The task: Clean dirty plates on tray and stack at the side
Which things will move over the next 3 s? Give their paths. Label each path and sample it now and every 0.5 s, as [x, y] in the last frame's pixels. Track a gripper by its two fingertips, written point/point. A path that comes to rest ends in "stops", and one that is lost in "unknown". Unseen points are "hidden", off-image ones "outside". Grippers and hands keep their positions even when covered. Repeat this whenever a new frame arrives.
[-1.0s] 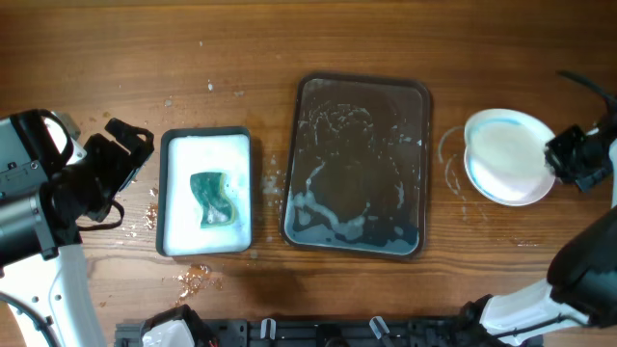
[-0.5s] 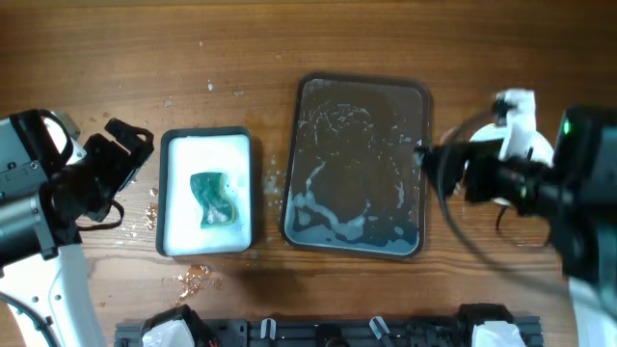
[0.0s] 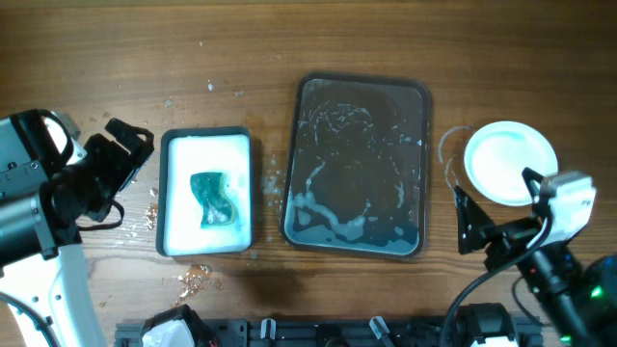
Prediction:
robot's left gripper: [118, 180]/[150, 136] [118, 179]/[150, 136] [118, 179]/[150, 136] [162, 167]/[210, 166] [182, 184]/[225, 186] stops
robot's right gripper: [457, 185]/[522, 168] [432, 180]/[477, 175] stops

